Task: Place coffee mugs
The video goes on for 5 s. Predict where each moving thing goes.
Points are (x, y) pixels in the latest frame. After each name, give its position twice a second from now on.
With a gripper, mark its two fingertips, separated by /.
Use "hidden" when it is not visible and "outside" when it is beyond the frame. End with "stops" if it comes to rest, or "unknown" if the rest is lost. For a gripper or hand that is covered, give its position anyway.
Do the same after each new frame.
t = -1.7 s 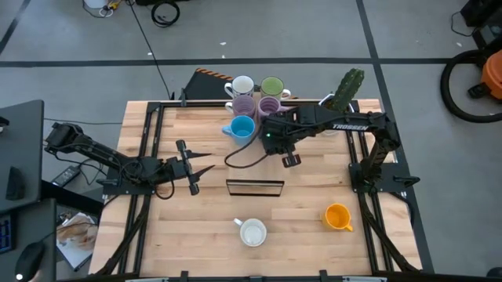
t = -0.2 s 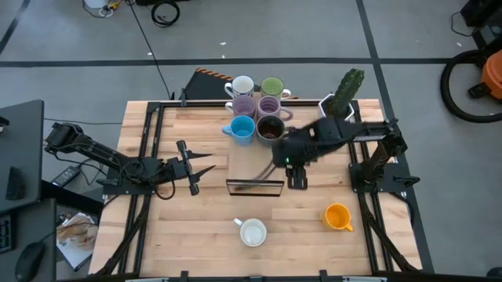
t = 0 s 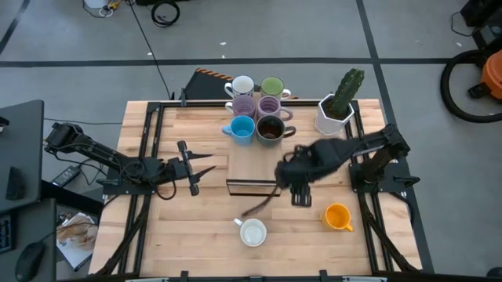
yellow mug: (336, 217) (336, 217) hidden (336, 217) hidden hidden hidden (271, 160) stops
robot's right gripper: (294, 188)/(295, 175) (320, 215)/(325, 204) (327, 224)/(334, 216) (326, 225)/(332, 219) (326, 224)/(327, 223) (317, 197)/(318, 196) (293, 173)/(293, 171) (273, 171)/(274, 169) (273, 175)/(273, 173) (272, 175)/(273, 171) (269, 177)/(271, 169)

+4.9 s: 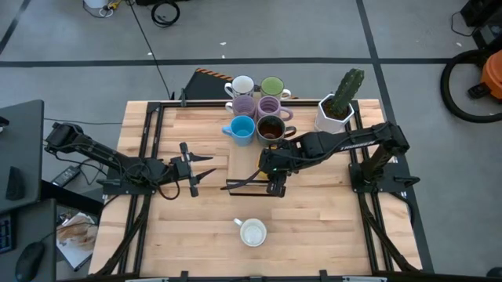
robot's left gripper: (214, 158)/(216, 169) (214, 158)/(216, 169) (215, 161)/(217, 171) (220, 186)/(219, 197) (239, 203)/(239, 214) (247, 206)/(248, 215) (248, 206)/(249, 216) (243, 228)/(241, 238) (249, 244)/(247, 255) (247, 243)/(244, 253) (246, 237)/(242, 246)
robot's right gripper: (270, 177)/(271, 170) (269, 175)/(271, 165) (277, 180)/(280, 169) (296, 189)/(299, 178) (299, 192)/(301, 181) (300, 185)/(302, 175) (296, 176)/(297, 167) (294, 168)/(296, 159) (294, 167)/(296, 158) (295, 177)/(296, 168) (295, 179)/(296, 170)

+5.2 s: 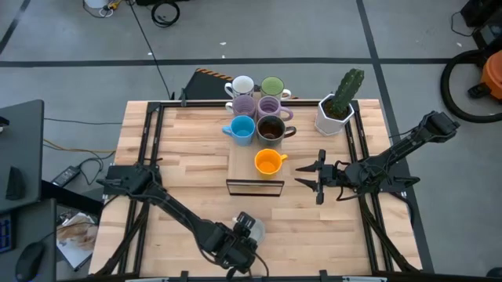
plain white mug: (250, 231) (246, 230) (237, 198) (237, 168) (238, 158) (239, 157) (239, 158) (241, 158) (242, 156) stops
robot's left gripper: (247, 234)/(243, 242) (243, 239)/(242, 241) (234, 212)/(233, 215) (235, 184)/(234, 187) (237, 171)/(236, 174) (237, 171)/(237, 173) (233, 173)/(232, 175) (236, 171)/(235, 173) (239, 163)/(238, 167) (243, 159)/(240, 168) (249, 159)/(247, 168)

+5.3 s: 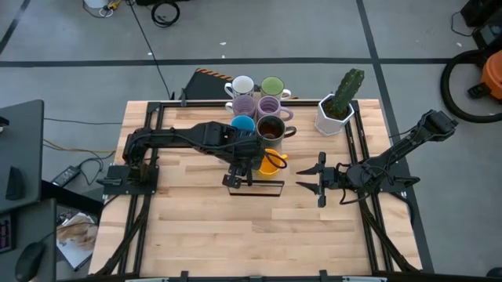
robot's right gripper: (296, 182)/(297, 173) (291, 174)/(292, 165) (288, 166)/(288, 158) (290, 164)/(288, 156) (291, 168)/(288, 159) (289, 166)/(288, 158) (289, 166)/(288, 160) (288, 163)/(288, 159) (288, 160)/(288, 156) (289, 153)/(289, 150) (289, 157)/(289, 154)

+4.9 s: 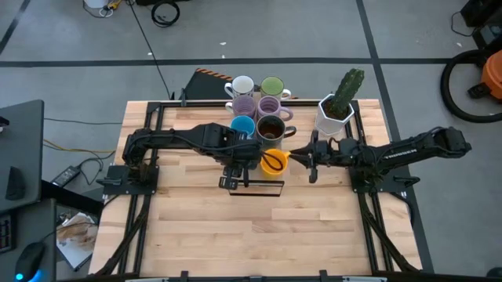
robot's left gripper: (242, 160)/(240, 169) (242, 160)/(240, 169) (242, 160)/(240, 169) (242, 160)/(240, 169) (242, 160)/(240, 169) (242, 164)/(240, 173) (242, 160)/(240, 171) (244, 150)/(242, 166) (260, 167)/(256, 183) (259, 182)/(253, 196) (261, 174)/(256, 188)
robot's right gripper: (289, 155)/(289, 152) (290, 156)/(290, 153) (290, 156)/(290, 154) (287, 161)/(287, 159) (287, 170)/(287, 162) (288, 174)/(286, 163) (288, 173)/(286, 162) (290, 170)/(289, 159) stops

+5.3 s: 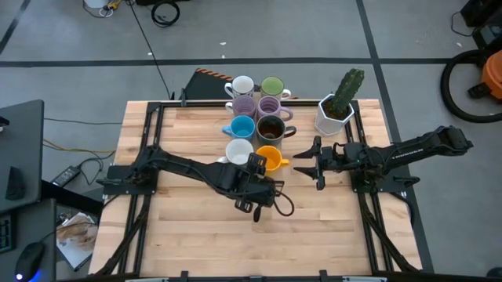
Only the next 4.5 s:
robot's left gripper: (262, 171)/(258, 185) (265, 167)/(262, 181) (246, 188)/(245, 204) (226, 185)/(225, 199) (220, 171)/(221, 182) (222, 155)/(223, 165) (218, 158)/(219, 169) (217, 148)/(219, 159) (223, 146)/(224, 157) (224, 148)/(224, 159)

